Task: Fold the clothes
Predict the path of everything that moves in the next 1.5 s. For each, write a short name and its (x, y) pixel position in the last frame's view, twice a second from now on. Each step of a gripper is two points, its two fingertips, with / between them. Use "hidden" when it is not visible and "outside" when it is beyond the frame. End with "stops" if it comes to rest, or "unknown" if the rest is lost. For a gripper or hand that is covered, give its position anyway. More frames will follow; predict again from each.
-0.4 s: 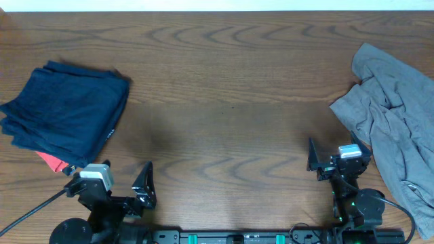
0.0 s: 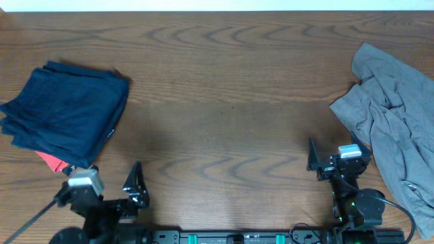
robot's left gripper: (98, 167)/(138, 163) (107, 155)/(142, 148) (111, 141)/(145, 134) (111, 141)/(145, 134)

